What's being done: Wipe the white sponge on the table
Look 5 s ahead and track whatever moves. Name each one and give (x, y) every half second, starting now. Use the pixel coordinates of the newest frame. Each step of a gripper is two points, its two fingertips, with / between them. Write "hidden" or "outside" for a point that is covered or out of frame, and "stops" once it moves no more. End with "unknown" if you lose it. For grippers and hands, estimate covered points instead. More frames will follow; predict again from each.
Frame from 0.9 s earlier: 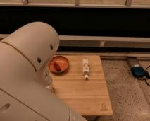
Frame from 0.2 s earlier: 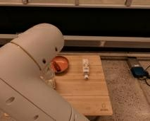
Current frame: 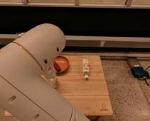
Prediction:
white sponge: (50, 83) (54, 82) (59, 83) (57, 85) (56, 87) (56, 90) (55, 91) (54, 93) (49, 92) (47, 89) (48, 88)
robot's right gripper: (53, 79)/(54, 79) (58, 78)/(59, 78) (58, 78)/(59, 78) (56, 80)/(56, 80) (55, 83)/(56, 82) (56, 85)/(56, 84) (55, 87)/(56, 86) (53, 88)/(54, 87) (48, 88)/(49, 88) (46, 86)/(47, 85) (47, 83)/(48, 83)

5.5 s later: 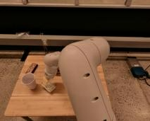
white sponge: (49, 87) (49, 89) (51, 90) (53, 91) (52, 93) (52, 95) (48, 96) (47, 93) (50, 89) (53, 86) (55, 84)
robot's right gripper: (48, 83)/(48, 82) (47, 85)/(48, 84) (49, 87)/(49, 86) (51, 88)/(51, 87) (50, 91)/(50, 90) (49, 93)/(49, 92) (44, 94)/(44, 93) (44, 90)/(45, 89) (48, 85)/(49, 84) (48, 86)/(54, 79) (48, 88)/(55, 77)

